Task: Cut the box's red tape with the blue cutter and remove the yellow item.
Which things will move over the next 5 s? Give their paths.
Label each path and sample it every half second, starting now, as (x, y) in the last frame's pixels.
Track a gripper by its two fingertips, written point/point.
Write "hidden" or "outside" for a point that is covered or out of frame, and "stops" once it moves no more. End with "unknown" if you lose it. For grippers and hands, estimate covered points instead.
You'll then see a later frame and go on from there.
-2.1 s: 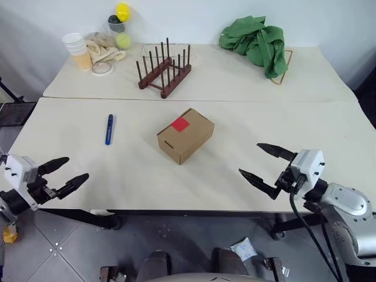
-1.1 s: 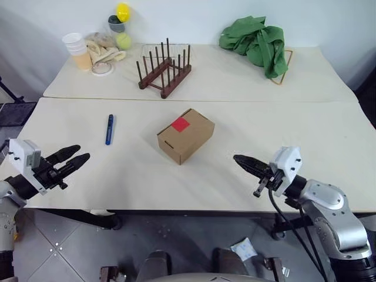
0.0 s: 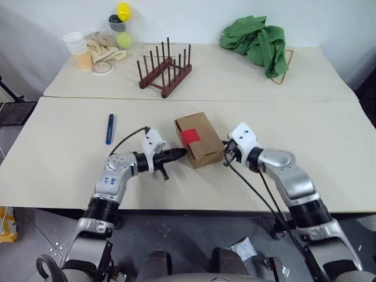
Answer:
cardboard box with red tape: (200, 140) (201, 140) (204, 140) (206, 140) (215, 139) (223, 136) (226, 137) (223, 143) (218, 148) (217, 148) (222, 148)
left gripper: (186, 150)/(186, 153) (181, 126)/(181, 129) (177, 106)/(177, 109) (189, 111)/(189, 114) (186, 125)/(186, 128) (182, 134)/(182, 136) (201, 131)/(201, 133) (210, 153)/(210, 156) (192, 153)/(195, 162) (123, 140)/(136, 157) (22, 173)/(52, 176)
right gripper: (219, 142)/(219, 143) (227, 156)/(227, 158) (226, 170)/(225, 172) (212, 170)/(212, 172) (226, 160)/(226, 162) (241, 150)/(241, 151) (242, 145)/(241, 147) (240, 141)/(240, 143) (247, 132)/(243, 140) (267, 122)/(254, 144) (265, 141)/(252, 171)

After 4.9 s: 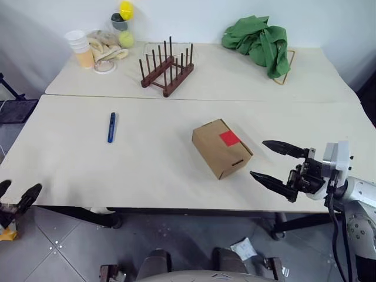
blue cutter: (112, 127) (115, 127) (116, 127) (118, 130) (124, 135) (129, 140) (161, 170) (187, 183) (213, 196) stops
left gripper: (11, 182)/(41, 185) (68, 140)/(97, 140) (96, 136)/(116, 135) (111, 138)/(123, 139) (118, 141)/(124, 143) (125, 145)/(125, 147) (153, 170)/(153, 175) (179, 182)/(179, 187) (205, 193)/(205, 199) stops
right gripper: (262, 142)/(250, 172) (277, 137)/(263, 167) (276, 133)/(263, 164) (278, 132)/(264, 163) (281, 132)/(267, 163) (284, 133)/(269, 164) (268, 153)/(258, 176) (248, 173)/(244, 187) (228, 194)/(230, 198) (221, 193)/(223, 197) (216, 200)/(217, 203)

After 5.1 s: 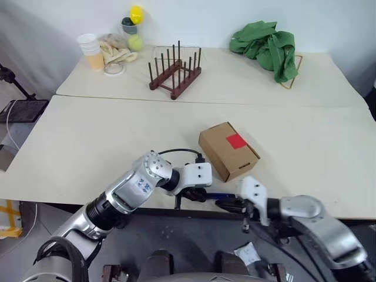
blue cutter: (214, 196) (216, 193) (227, 188) (227, 187) (231, 187) (252, 187) (272, 186) (288, 163) (272, 128) (256, 127) (253, 132)
left gripper: (206, 193)/(206, 199) (207, 189)/(206, 195) (218, 184)/(217, 189) (217, 183)/(216, 188) (213, 181)/(212, 186) (194, 175)/(193, 183) (176, 170)/(175, 180) (188, 150)/(187, 155) (216, 134)/(216, 137) (222, 133)/(222, 136) (222, 134)/(222, 137)
right gripper: (216, 202)/(216, 204) (241, 186)/(235, 200) (226, 187)/(221, 192) (222, 186)/(218, 189) (222, 184)/(221, 186) (250, 185)/(249, 188) (278, 187)/(276, 190) (295, 165)/(293, 168) (272, 128)/(271, 131) (255, 127)/(253, 129) (252, 131)/(250, 134)

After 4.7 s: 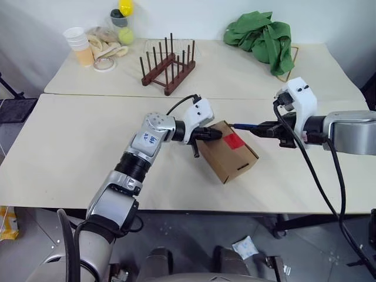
cardboard box with red tape: (227, 152) (226, 152) (226, 152) (226, 153) (226, 152) (225, 152) (223, 152) (216, 154) (211, 157) stops
blue cutter: (253, 127) (253, 135) (263, 146) (276, 159) (285, 157) (294, 155) stops
left gripper: (222, 133)/(222, 136) (222, 134)/(222, 137) (222, 134)/(222, 137) (222, 135)/(222, 137) (200, 141)/(200, 144) (178, 147)/(178, 150) (180, 157)/(179, 160) (190, 157)/(189, 160) (186, 159)/(186, 161) (198, 144)/(197, 147) (214, 145)/(214, 148)
right gripper: (251, 127)/(250, 130) (252, 134)/(250, 137) (264, 148)/(262, 151) (279, 162)/(277, 166) (291, 158)/(284, 163) (303, 155)/(291, 160) (290, 136)/(284, 143) (250, 155)/(248, 161) (238, 167)/(237, 172) (243, 152)/(234, 159) (243, 145)/(228, 153)

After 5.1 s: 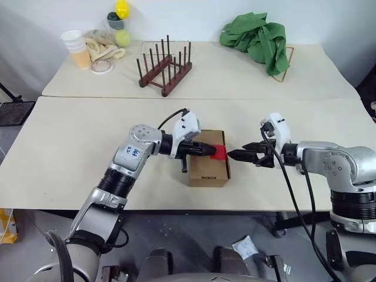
left gripper: (216, 149)/(216, 152) (216, 150)/(215, 153) (216, 150)/(215, 153) (216, 151)/(215, 154) (216, 152)/(216, 155) (214, 152)/(214, 155) (213, 152)/(213, 155) (213, 152)/(213, 155) (211, 153)/(210, 156) (208, 153)/(208, 156) (206, 153)/(206, 156)
right gripper: (242, 147)/(227, 154) (241, 147)/(227, 155) (236, 147)/(222, 153) (237, 147)/(224, 154) (239, 147)/(226, 154) (242, 155)/(234, 158) (249, 155)/(236, 163) (254, 151)/(239, 165) (253, 151)/(241, 160) (239, 153)/(232, 159) (225, 155)/(223, 157)

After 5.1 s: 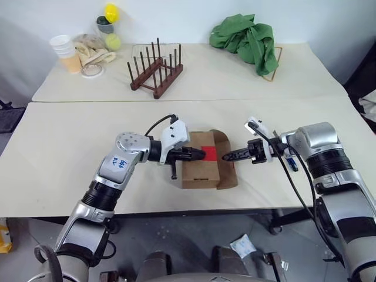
cardboard box with red tape: (209, 160) (207, 160) (207, 159) (233, 154) (274, 141) (270, 141) (270, 139) (263, 139) (261, 142) (264, 146) (245, 152)
blue cutter: (286, 151) (283, 150) (283, 150) (293, 153) stops
yellow soft toy: hidden hidden hidden hidden hidden hidden hidden hidden hidden (237, 143) (214, 152)
left gripper: (206, 153)/(205, 156) (204, 153)/(203, 156) (203, 153)/(203, 156) (223, 154)/(222, 157) (247, 153)/(246, 156) (237, 151)/(236, 154) (233, 149)/(232, 152) (267, 149)/(267, 152) (257, 150)/(256, 153) (242, 152)/(241, 155) (201, 161)/(201, 164)
right gripper: (224, 155)/(222, 158) (218, 157)/(216, 160) (218, 160)/(216, 162) (243, 151)/(242, 153) (282, 129)/(280, 132) (279, 127)/(277, 129) (281, 123)/(280, 126) (273, 124)/(271, 126) (270, 126)/(269, 129) (286, 136)/(284, 139) (273, 143)/(271, 145)

